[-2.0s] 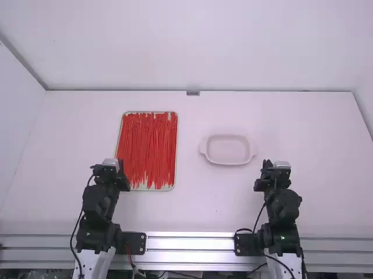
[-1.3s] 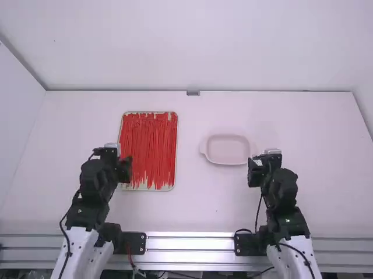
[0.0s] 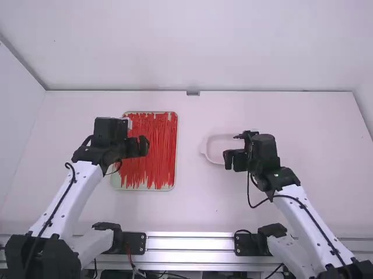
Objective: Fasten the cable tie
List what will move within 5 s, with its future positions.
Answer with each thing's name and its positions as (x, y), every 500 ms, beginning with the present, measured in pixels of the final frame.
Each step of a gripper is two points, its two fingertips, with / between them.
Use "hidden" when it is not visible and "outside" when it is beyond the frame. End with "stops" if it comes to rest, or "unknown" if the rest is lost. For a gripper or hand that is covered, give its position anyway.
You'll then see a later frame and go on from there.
robot's left gripper: (127, 146)/(150, 144) (127, 145)/(150, 142) (127, 135)/(150, 134) (135, 121)/(157, 119) (150, 122)/(169, 120) (160, 123)/(178, 122) (160, 123)/(177, 122) (160, 127)/(172, 126) (167, 129)/(176, 129) stops

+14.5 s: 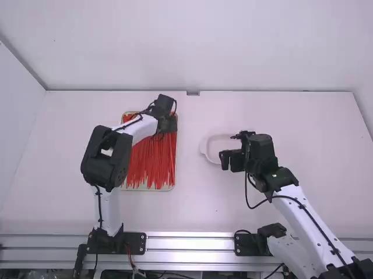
red cable tie: (171, 148) (169, 144) (165, 139) (158, 136) (158, 140) (159, 144) (164, 145) (177, 143) (179, 145) (182, 145) (187, 144)
robot's left gripper: (168, 126)/(169, 126) (166, 121)/(166, 121) (160, 114)/(161, 114) (154, 104)/(155, 104) (142, 104)/(143, 104) (147, 117)/(148, 117) (164, 110)/(165, 110) (173, 106)/(173, 106) (177, 109)/(178, 109) (182, 109)/(183, 110) (183, 109)/(184, 110)
robot's right gripper: (219, 154)/(243, 151) (219, 154)/(243, 151) (219, 154)/(243, 151) (219, 154)/(243, 151) (219, 154)/(243, 151) (209, 146)/(230, 140) (201, 134)/(219, 124) (187, 136)/(204, 122) (176, 131)/(189, 120) (181, 127)/(184, 124) (182, 125)/(182, 125)

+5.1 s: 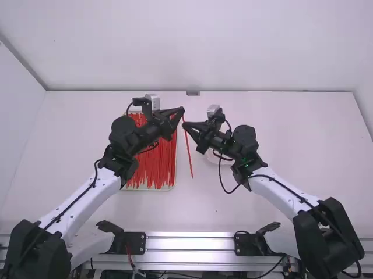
red cable tie: (188, 144) (199, 140) (211, 135) (217, 130) (212, 128) (206, 125) (205, 124) (202, 125) (203, 124) (200, 123) (196, 121)
robot's left gripper: (183, 109)/(184, 110) (178, 107)/(184, 109) (167, 96)/(178, 107) (173, 90)/(179, 118) (189, 85)/(185, 109) (205, 94)/(202, 107) (206, 91)/(203, 105) (210, 95)/(208, 104) (210, 97)/(209, 101) (209, 99)/(209, 99) (208, 95)/(208, 95)
robot's right gripper: (184, 125)/(184, 125) (195, 122)/(195, 122) (208, 119)/(208, 119) (218, 114)/(218, 114) (210, 116)/(210, 116) (207, 111)/(207, 111) (206, 110)/(206, 110) (203, 111)/(203, 111) (204, 110)/(204, 110) (204, 110)/(204, 110) (202, 120)/(212, 97)

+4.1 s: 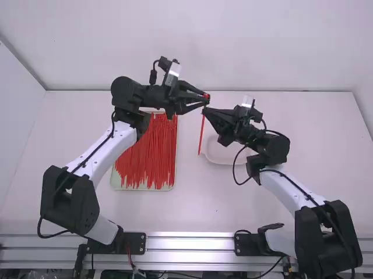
red cable tie: (203, 124) (199, 122) (195, 121) (192, 120) (192, 124) (193, 127) (194, 130) (195, 130) (195, 133) stops
robot's left gripper: (210, 97)/(209, 101) (210, 99)/(210, 99) (206, 93)/(206, 93) (194, 84)/(194, 84) (187, 79)/(187, 79) (194, 85)/(194, 85) (196, 88)/(196, 88) (196, 90)/(196, 90) (196, 96)/(196, 96) stops
robot's right gripper: (204, 110)/(204, 110) (204, 110)/(204, 110) (204, 119)/(214, 96) (202, 121)/(213, 99) (198, 137)/(208, 105) (208, 155)/(209, 128) (202, 159)/(202, 138) (195, 162)/(195, 150) (194, 159)/(194, 154) stops

